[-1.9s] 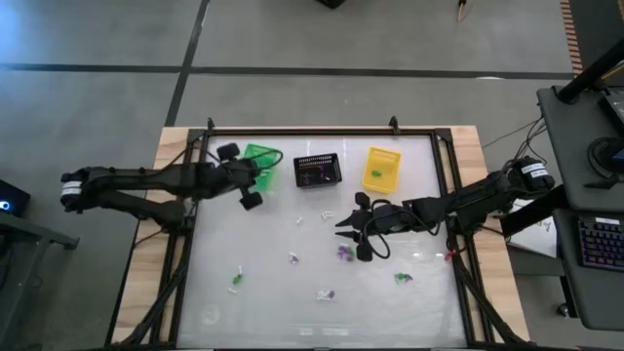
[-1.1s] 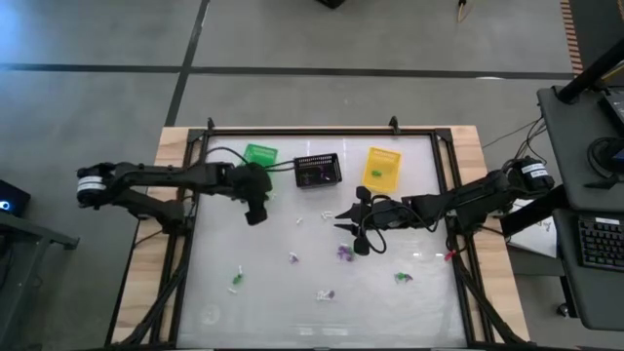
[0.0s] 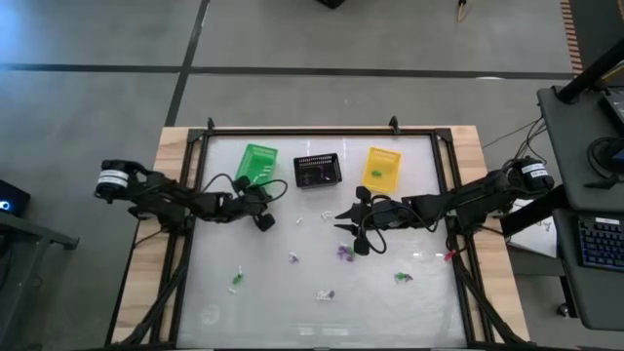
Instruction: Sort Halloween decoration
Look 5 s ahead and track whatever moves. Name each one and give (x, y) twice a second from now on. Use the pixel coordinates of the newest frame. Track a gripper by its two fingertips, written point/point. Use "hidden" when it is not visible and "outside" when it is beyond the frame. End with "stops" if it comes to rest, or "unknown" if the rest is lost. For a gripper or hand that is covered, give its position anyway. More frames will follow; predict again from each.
robot's left gripper: (271, 197)/(271, 197) (270, 195)/(273, 200) (271, 199)/(272, 199) (276, 202)/(276, 202) (278, 205)/(278, 205) (264, 182)/(264, 182) (254, 168)/(254, 168) (275, 175)/(275, 175) stops
robot's right gripper: (334, 225)/(335, 219) (334, 225)/(335, 219) (334, 225)/(335, 219) (334, 225)/(335, 219) (335, 225)/(335, 219) (335, 225)/(335, 219) (334, 223)/(334, 218) (367, 220)/(370, 216) (375, 220)/(382, 214) (371, 218)/(377, 214) (370, 219)/(375, 217)

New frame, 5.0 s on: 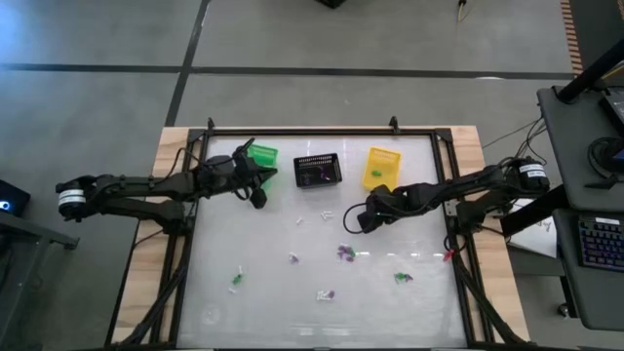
robot's left gripper: (277, 171)/(277, 171) (277, 171)/(277, 171) (279, 173)/(279, 173) (282, 173)/(282, 173) (283, 175)/(283, 175) (285, 179)/(285, 179) (288, 183)/(288, 183) (290, 179)/(290, 179) (290, 179)/(290, 179) (289, 209)/(289, 209) (295, 219)/(295, 221)
robot's right gripper: (370, 219)/(375, 217) (370, 219)/(376, 217) (372, 218)/(377, 215) (374, 216)/(379, 213) (376, 215)/(376, 215) (374, 207)/(374, 207) (345, 176)/(345, 176) (327, 163)/(327, 163) (327, 162)/(328, 160) (324, 164)/(329, 158) (327, 177)/(330, 170)

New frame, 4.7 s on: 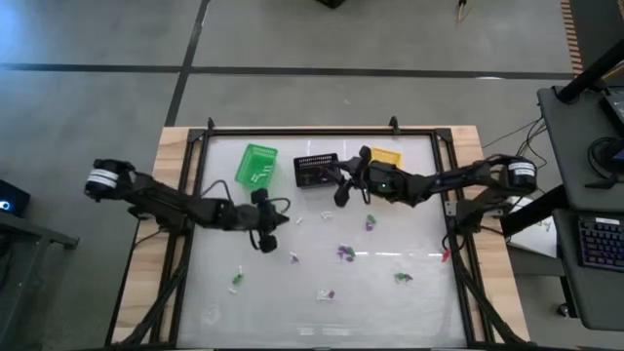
small white skeleton decoration: (299, 221) (299, 221) (299, 221) (293, 205) (288, 189) hidden hidden hidden hidden hidden hidden
robot's left gripper: (288, 219)/(288, 219) (296, 219)/(298, 224) (300, 216)/(303, 223) (299, 216)/(300, 216) (276, 179)/(276, 180) (254, 159)/(254, 159) (253, 158)/(257, 162) (272, 162)/(275, 166) (276, 163)/(279, 168) (278, 160)/(280, 165) (280, 151)/(283, 156)
robot's right gripper: (326, 169)/(330, 163) (326, 180)/(330, 174) (327, 180)/(330, 174) (327, 181)/(330, 174) (327, 181)/(330, 174) (326, 181)/(330, 174) (325, 186)/(328, 179) (343, 225)/(345, 221) (378, 257)/(382, 254) (399, 282)/(404, 276) (398, 275)/(402, 268)

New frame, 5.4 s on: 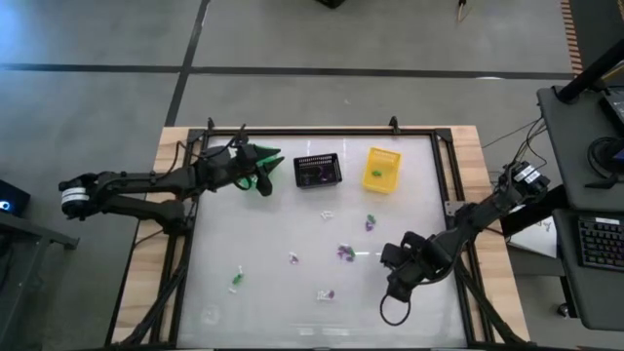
small green decoration: hidden hidden hidden hidden hidden (361, 253) (338, 246) (328, 228) (332, 205) (333, 183) (335, 167)
robot's left gripper: (280, 151)/(283, 157) (280, 153)/(283, 158) (280, 152)/(283, 157) (280, 152)/(283, 157) (280, 152)/(283, 158) (280, 152)/(283, 158) (283, 160)/(285, 165) (286, 177)/(288, 183) (287, 181)/(289, 187) (287, 181)/(288, 186) (285, 177)/(287, 182)
robot's right gripper: (393, 274)/(395, 267) (402, 284)/(404, 276) (401, 280)/(404, 272) (397, 279)/(399, 272) (398, 275)/(398, 274) (380, 261)/(380, 260) (333, 248)/(333, 248) (325, 223)/(325, 223) (332, 202)/(332, 202) (331, 182)/(331, 181) (334, 164)/(335, 164)

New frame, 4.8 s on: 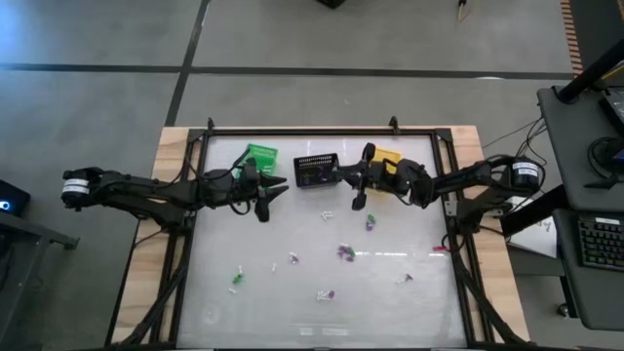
small green decoration: (333, 170) (336, 162) (334, 162) (331, 160) (331, 158) hidden hidden hidden (386, 178) hidden (386, 178)
robot's left gripper: (286, 180)/(288, 185) (284, 175)/(287, 180) (284, 173)/(286, 179) (284, 174)/(286, 179) (284, 173)/(286, 179) (278, 164)/(282, 170) (270, 148)/(275, 154) (268, 144)/(272, 149) (280, 170)/(283, 176) (285, 193)/(286, 200) (286, 197)/(287, 203)
robot's right gripper: (333, 169)/(333, 168) (335, 161)/(335, 160) (331, 160)/(331, 160) (329, 159)/(329, 159) (330, 156)/(330, 156) (333, 154)/(333, 154) (354, 151)/(355, 151) (381, 162)/(384, 160) (374, 163)/(381, 158) (359, 195)/(362, 189) (355, 228)/(361, 224)

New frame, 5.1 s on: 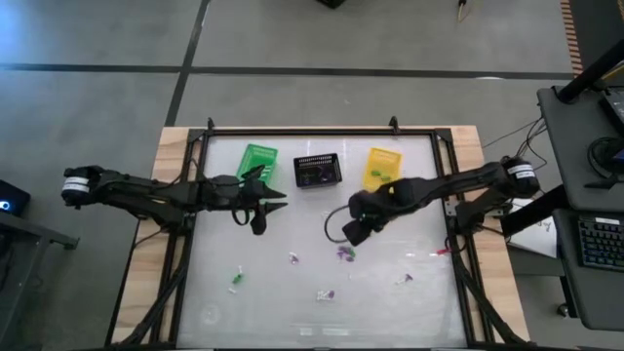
robot's left gripper: (286, 197)/(287, 203) (284, 190)/(286, 196) (284, 187)/(285, 193) (284, 187)/(285, 193) (285, 186)/(286, 192) (289, 176)/(290, 183) (289, 175)/(291, 182) (288, 172)/(290, 179) stops
robot's right gripper: (356, 235)/(362, 230) (358, 260)/(365, 257) (348, 278)/(354, 275) (351, 279)/(355, 277) (381, 251)/(385, 248) (379, 233)/(382, 229) (399, 219)/(402, 216) (396, 234)/(404, 231) (395, 242)/(402, 238) (395, 243)/(401, 240) (396, 243)/(396, 243)

